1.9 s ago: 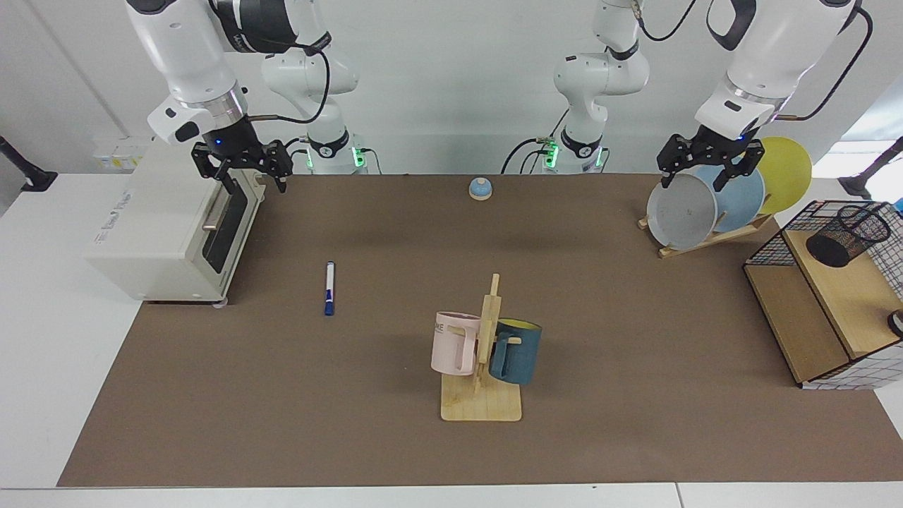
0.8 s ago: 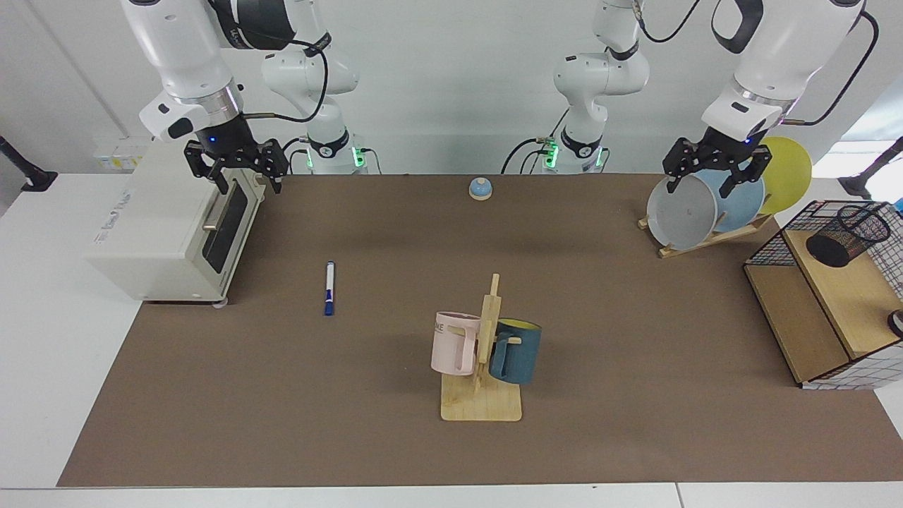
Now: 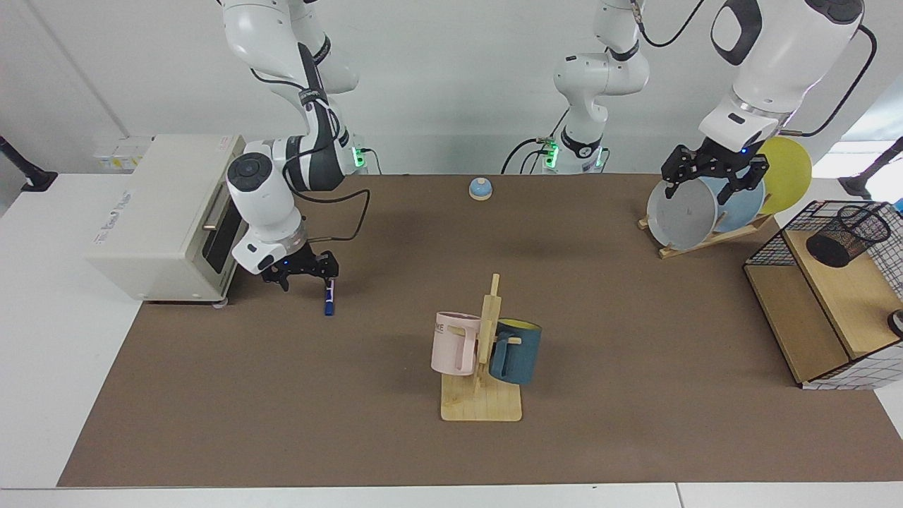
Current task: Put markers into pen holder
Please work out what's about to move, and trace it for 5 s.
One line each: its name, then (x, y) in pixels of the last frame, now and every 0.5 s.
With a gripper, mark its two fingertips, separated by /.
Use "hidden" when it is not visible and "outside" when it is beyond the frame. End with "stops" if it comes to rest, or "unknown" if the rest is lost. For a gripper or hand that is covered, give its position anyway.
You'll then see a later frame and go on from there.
white marker with blue cap: (329, 288) (329, 288) (329, 288) (329, 288) (329, 289) (332, 286) (344, 266) (412, 208) (457, 191) (469, 200) (468, 204)
left gripper: (285, 289)/(330, 288) (298, 301)/(341, 297) (304, 305)/(345, 301) (314, 306)/(337, 304) (319, 306)/(330, 306) (321, 303)/(329, 304) (330, 281)/(337, 283) (394, 218)/(398, 222) (436, 197)/(439, 203) (448, 206)/(451, 211) (448, 210)/(451, 216)
right gripper: (667, 198)/(721, 203) (666, 198)/(720, 204) (666, 198)/(720, 205) (666, 198)/(720, 205) (666, 198)/(720, 205) (666, 198)/(720, 205) (657, 194)/(709, 206) (588, 187)/(622, 217) (524, 172)/(544, 205) (503, 171)/(515, 199) (487, 176)/(498, 203)

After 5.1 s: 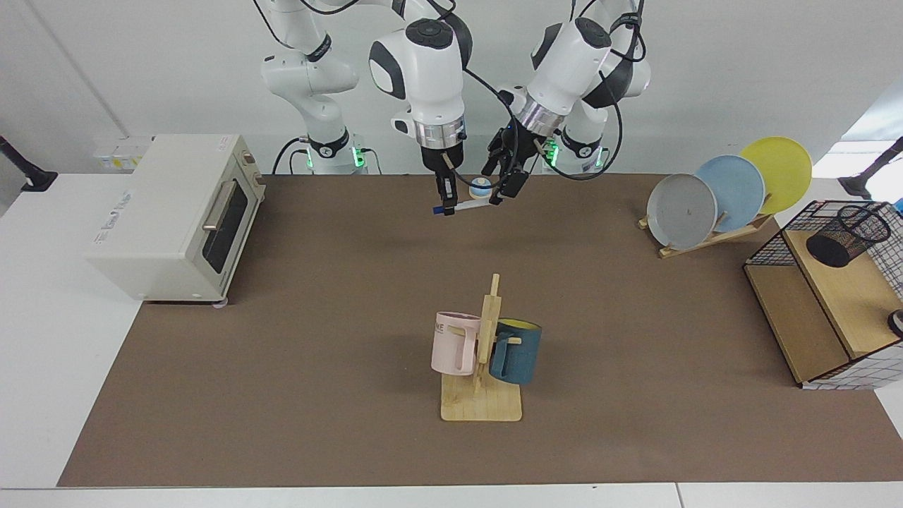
white marker with blue cap: (467, 205) (466, 203) (464, 203) (461, 200) (524, 213) (649, 224) (766, 213) (852, 190) (885, 195) (884, 204) (869, 212)
left gripper: (447, 210)/(450, 216) (446, 209)/(449, 214) (446, 207)/(447, 213) (440, 207)/(445, 221) (371, 199)/(391, 218) (269, 199)/(314, 213) (228, 200)/(279, 206) (224, 199)/(276, 201) (211, 176)/(264, 177) (211, 165)/(264, 165) (218, 164)/(273, 162)
right gripper: (483, 178)/(494, 205) (484, 195)/(488, 203) (484, 195)/(487, 203) (480, 193)/(484, 200) (542, 204)/(546, 212) (667, 212)/(671, 217) (786, 198)/(791, 203) (872, 172)/(877, 178) outside outside (888, 190)/(894, 194)

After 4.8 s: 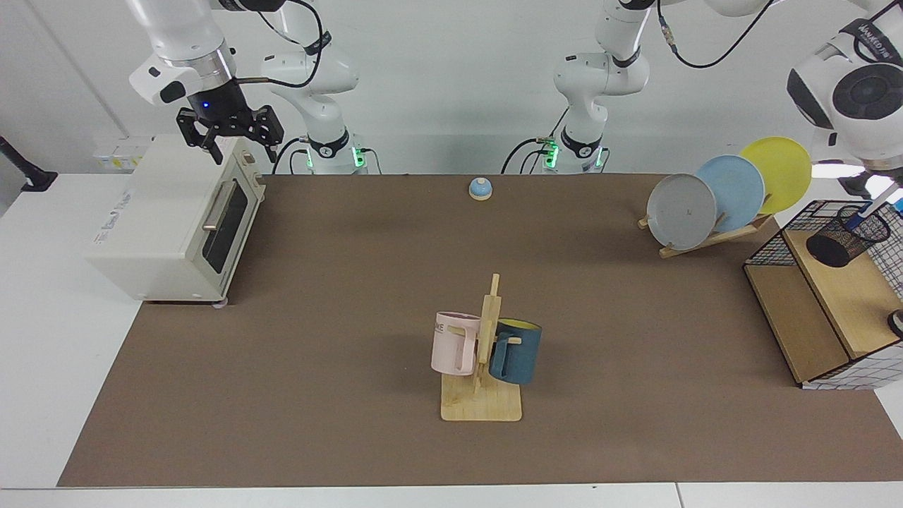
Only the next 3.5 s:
white marker with blue cap: (875, 206) (860, 221) (847, 233) stops
right gripper: (896, 183)/(902, 188) (876, 199)/(883, 203) (851, 208)/(876, 216) (739, 208)/(783, 229) (686, 231)/(738, 246) (691, 214)/(746, 221) (693, 192)/(747, 194) (679, 189)/(732, 192)

